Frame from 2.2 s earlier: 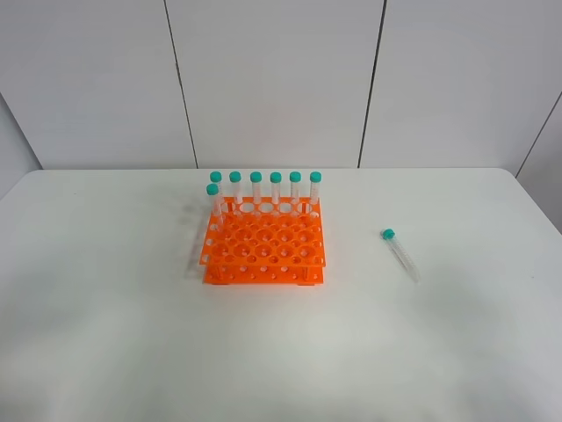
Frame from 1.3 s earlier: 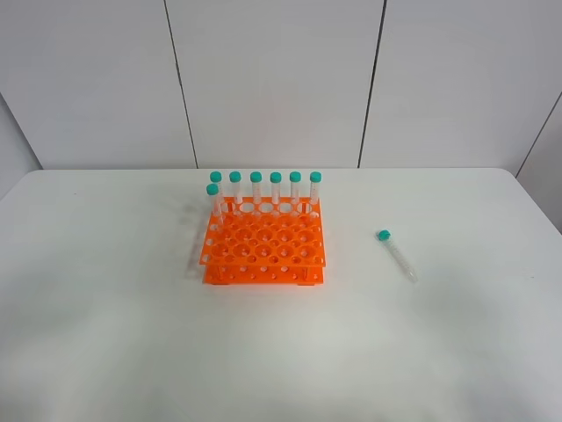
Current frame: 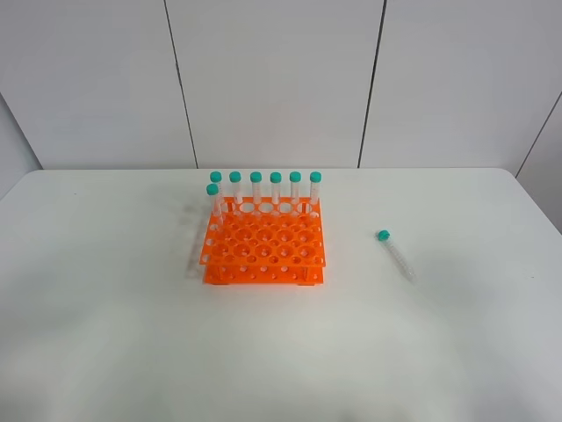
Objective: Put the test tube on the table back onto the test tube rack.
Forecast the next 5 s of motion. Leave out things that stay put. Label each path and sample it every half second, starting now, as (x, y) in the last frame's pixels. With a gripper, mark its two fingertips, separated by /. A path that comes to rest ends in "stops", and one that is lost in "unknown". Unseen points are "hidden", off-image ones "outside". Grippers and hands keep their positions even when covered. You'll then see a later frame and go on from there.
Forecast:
right gripper: outside (538, 130)/(560, 127) (479, 163)/(515, 160) (428, 213)/(468, 209) (415, 250)/(451, 246) (406, 275)/(441, 271) (405, 273)/(438, 266) (394, 265)/(426, 258) (396, 266)/(429, 257) (390, 269)/(423, 262) (388, 278)/(422, 271)

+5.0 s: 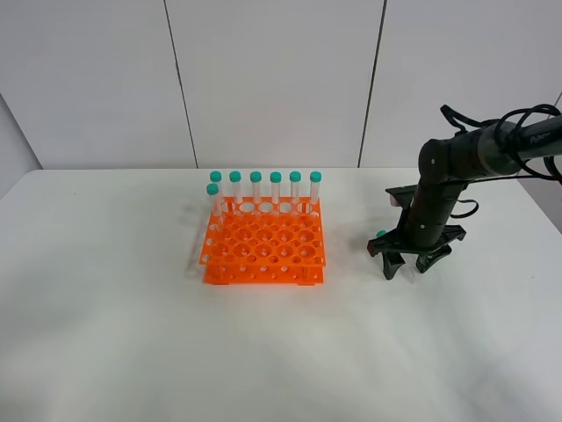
clear test tube with teal cap: (396, 255) (397, 255) (397, 237) (377, 171) (336, 99) (286, 104) (295, 162) (301, 165) (301, 167) (300, 176) (300, 176)
right gripper: (388, 279)/(421, 272) (400, 278)/(414, 276) (402, 262)/(414, 259) (383, 194)/(393, 189) (340, 121)/(351, 113) (285, 138)/(301, 129) (291, 194)/(309, 183) (296, 198)/(314, 187) (296, 199)/(314, 189) (297, 207)/(314, 196) (297, 207)/(314, 196)

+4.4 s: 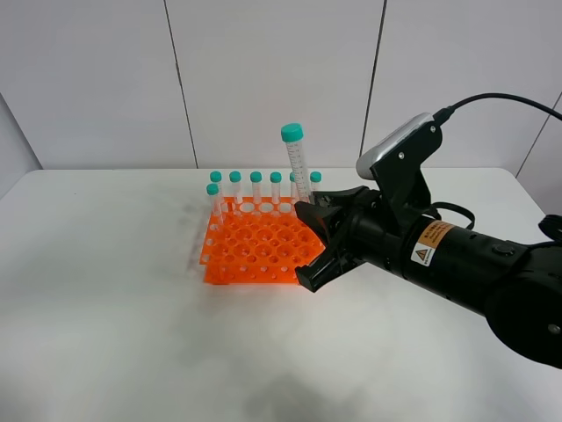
left gripper: outside outside outside (284, 157)/(247, 147) (314, 143)/(277, 134) (327, 147)/(289, 137) (328, 146)/(291, 137) (313, 142)/(293, 136) stops
right gripper: (297, 207)/(314, 196) (297, 207)/(314, 196) (297, 207)/(314, 196) (297, 209)/(315, 198) (298, 212)/(315, 201) (298, 211)/(315, 200) (298, 210)/(315, 200) (299, 204)/(316, 194) (299, 202)/(316, 192) (296, 203)/(319, 190) (287, 211)/(329, 184)

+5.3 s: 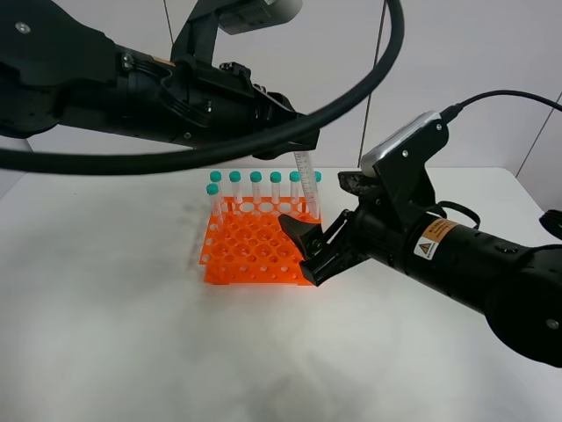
right gripper: (280, 218)/(340, 177) (286, 217)/(349, 176) (289, 248)/(348, 205) (317, 265)/(364, 223) (376, 265)/(404, 226) (435, 265)/(444, 229) (477, 254)/(476, 218) (493, 227)/(496, 184) (534, 213)/(543, 191) outside outside

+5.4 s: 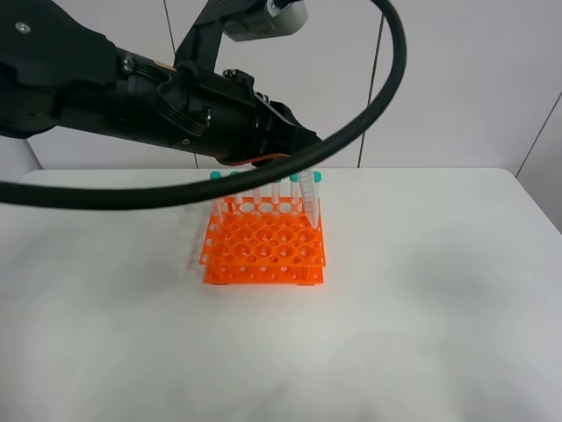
clear test tube with teal cap: (306, 181) (307, 182) (307, 184) (307, 185) (304, 172) (286, 165) (254, 169) (238, 177) (234, 181) stops
left gripper: (318, 149)/(298, 145) (318, 150)/(298, 146) (319, 152)/(299, 147) (320, 152)/(299, 148) (316, 146)/(296, 142) (297, 145)/(278, 142) (262, 149)/(246, 147) (243, 157)/(229, 156) (238, 162)/(225, 160) stops

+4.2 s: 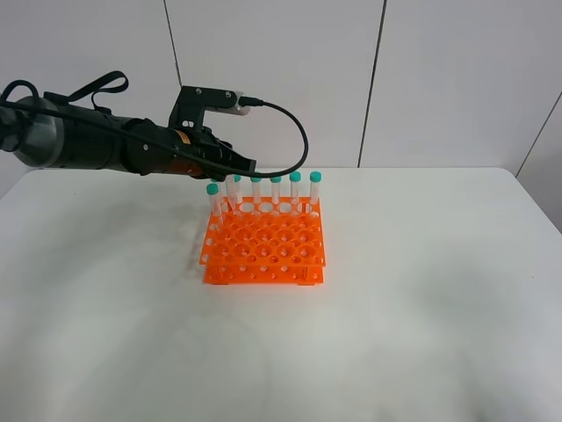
clear test tube with teal cap: (230, 180) (231, 181) (232, 182) (233, 198) (234, 205) (234, 205) (234, 205) (232, 212) (232, 215) stops
left gripper: (234, 161)/(221, 159) (235, 161)/(222, 160) (235, 162)/(222, 160) (236, 178)/(223, 176) (236, 186)/(223, 184) (236, 186)/(223, 184) (236, 186)/(223, 184) (235, 192)/(222, 190) (236, 195)/(219, 193) (239, 196)/(216, 193) (240, 186)/(212, 182)

